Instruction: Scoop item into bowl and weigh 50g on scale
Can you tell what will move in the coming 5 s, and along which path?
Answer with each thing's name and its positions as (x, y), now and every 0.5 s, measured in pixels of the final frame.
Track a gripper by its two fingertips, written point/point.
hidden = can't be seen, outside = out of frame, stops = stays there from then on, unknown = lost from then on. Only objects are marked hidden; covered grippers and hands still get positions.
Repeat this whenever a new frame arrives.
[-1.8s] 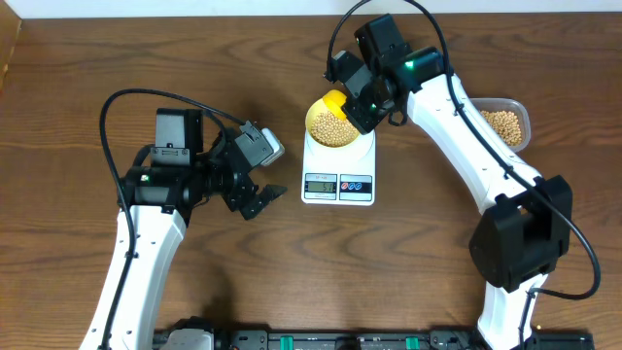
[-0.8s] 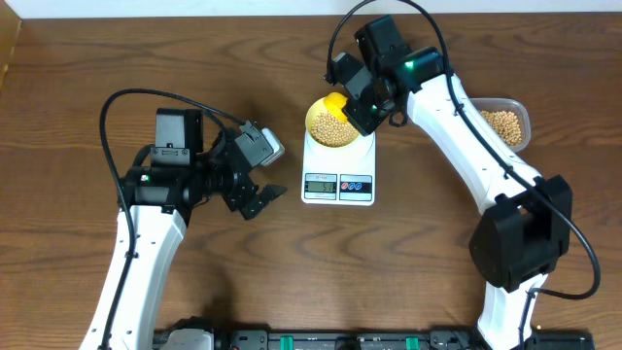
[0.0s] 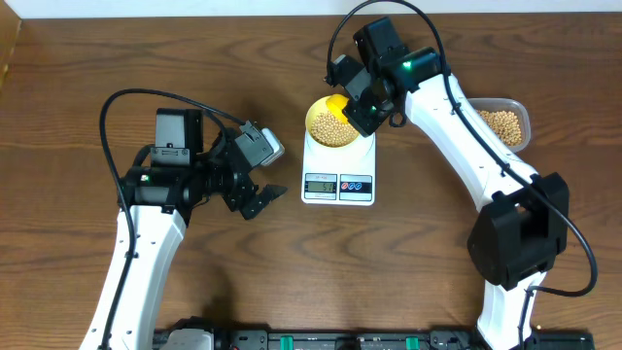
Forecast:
yellow measuring scoop: (343, 110) (341, 112) (337, 118) (337, 118) (336, 119) (334, 120) (335, 120) (333, 121) (337, 119) (338, 117) (351, 100)
robot's right gripper: (354, 116)/(354, 116) (350, 119)/(350, 119) (348, 124)/(348, 124) (348, 125)/(348, 125) (346, 126)/(346, 126) (343, 127)/(343, 127) (344, 127)/(344, 127) (342, 126)/(342, 126) (345, 124)/(345, 124) (347, 122)/(347, 122) (346, 112)/(346, 112)

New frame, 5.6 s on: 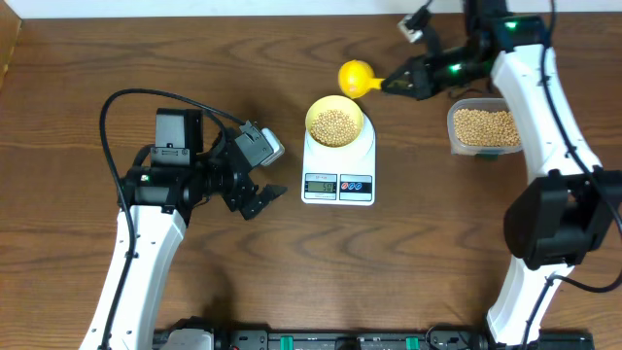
yellow measuring scoop: (365, 80) (453, 86) (509, 91) (519, 95) hidden (507, 92) (501, 109) (501, 123) (502, 126) stops
robot's right gripper: (386, 86)/(386, 86) (485, 84)/(485, 84) (526, 101)/(526, 101) (525, 103)/(525, 103) (509, 98)/(509, 98) (509, 99)/(509, 99) (503, 114)/(503, 114) (509, 131)/(509, 131) (508, 124)/(508, 124) (507, 125)/(507, 125) (500, 133)/(507, 144)

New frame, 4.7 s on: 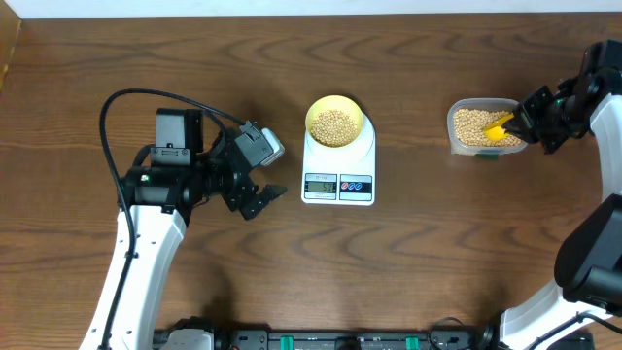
yellow measuring scoop: (502, 126) (499, 132) (497, 138) stops
robot's right gripper: (506, 126)/(507, 128) (494, 144)/(507, 164) (503, 134)/(528, 162) (534, 67)/(565, 99) (532, 66)/(568, 95) (550, 57)/(596, 83) (559, 79)/(611, 109) (550, 88)/(611, 106) (537, 98)/(618, 97) (506, 149)/(574, 152) (492, 180)/(555, 183)

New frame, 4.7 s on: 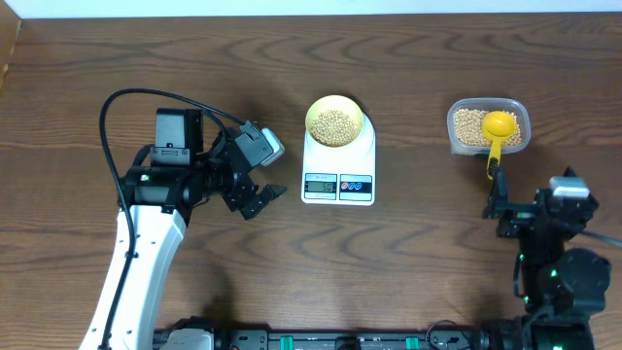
robot's left gripper: (257, 147)/(283, 189) (257, 147)/(283, 189) (257, 147)/(283, 189) (257, 147)/(283, 189) (257, 147)/(283, 189) (257, 147)/(283, 189) (257, 147)/(283, 189) (251, 142)/(278, 184) (212, 133)/(260, 159) (198, 170)/(249, 184) (198, 188)/(249, 200)
robot's right gripper: (498, 167)/(563, 170) (491, 182)/(553, 185) (478, 194)/(536, 196) stops

